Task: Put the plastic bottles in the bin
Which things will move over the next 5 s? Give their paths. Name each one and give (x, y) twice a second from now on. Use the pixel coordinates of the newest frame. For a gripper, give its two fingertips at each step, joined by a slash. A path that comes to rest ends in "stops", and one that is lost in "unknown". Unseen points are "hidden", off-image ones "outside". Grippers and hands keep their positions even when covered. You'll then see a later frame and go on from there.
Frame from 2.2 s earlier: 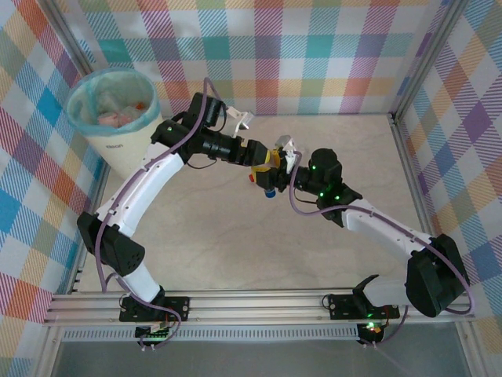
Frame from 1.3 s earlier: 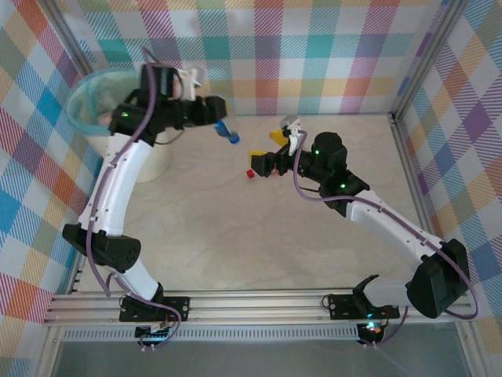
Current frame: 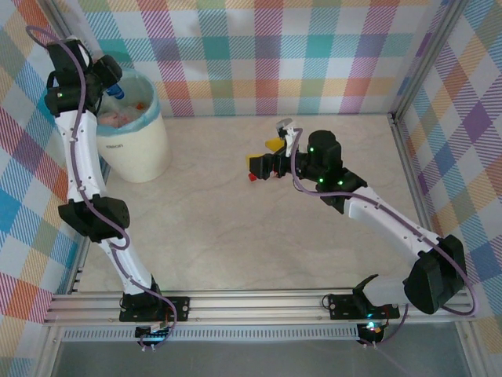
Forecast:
clear bottle with blue cap: (100, 75) (124, 100) stops
clear cola bottle with red cap and label: (277, 168) (277, 167) (277, 167) (278, 166) (281, 163) (285, 160) (286, 158) (269, 153) (244, 149) (234, 151) (225, 156)
robot's left gripper: (95, 75)/(112, 66) (96, 85)/(118, 73) (108, 95)/(129, 84) (129, 114)/(155, 109) (143, 139)/(170, 138) (143, 140)/(170, 140) (153, 138)/(178, 137) (189, 133)/(210, 131) (218, 135)/(237, 135) (224, 132)/(242, 131) (226, 130)/(238, 129)
robot's right gripper: (247, 155)/(266, 142) (247, 158)/(266, 146) (253, 155)/(279, 153) (263, 157)/(288, 162) (261, 157)/(284, 165) (273, 156)/(292, 165) (274, 168)/(288, 173) (256, 158)/(269, 161) (239, 153)/(250, 151) (226, 164)/(235, 157) (221, 172)/(230, 163)

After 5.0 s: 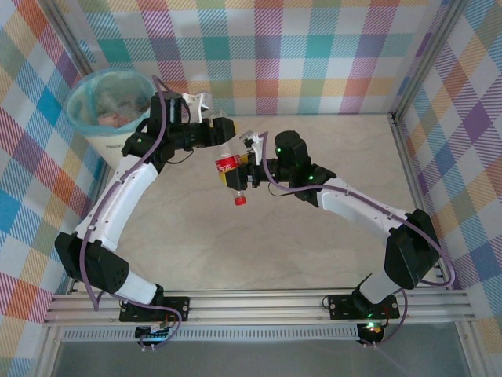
clear bottle with blue cap: (125, 100) hidden hidden (125, 100) (125, 100) (127, 101) (130, 102) (130, 102) (139, 101) stops
clear cola bottle with red cap and label: (225, 156) (185, 117) (137, 102) (89, 88) (82, 95) (99, 110) (108, 111) (111, 108) (108, 109) hidden (107, 108)
robot's left gripper: (225, 129)/(237, 128) (164, 85)/(181, 82) (63, 71)/(82, 61) (25, 63)/(41, 49) (53, 92)/(69, 82) (81, 98)/(98, 93) (92, 96)/(118, 91) (88, 73)/(95, 71) (108, 99)/(111, 98) (114, 112)/(134, 108) (168, 195)/(187, 197)
robot's right gripper: (221, 172)/(230, 162) (237, 167)/(257, 151) (240, 175)/(260, 156) (239, 175)/(258, 157) (236, 177)/(255, 160) (234, 180)/(253, 164) (234, 182)/(252, 167) (233, 183)/(252, 168) (233, 183)/(251, 168) (258, 155)/(285, 146) (320, 180)/(349, 176)

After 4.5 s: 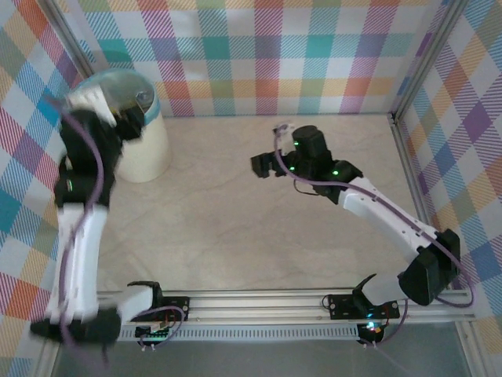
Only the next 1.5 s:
robot's left gripper: (113, 110)/(132, 106) (169, 195)/(187, 197) (159, 190)/(175, 190) (163, 184)/(188, 185)
robot's right gripper: (257, 156)/(283, 147) (320, 179)/(349, 175) (330, 185)/(357, 183) (332, 179)/(357, 178)

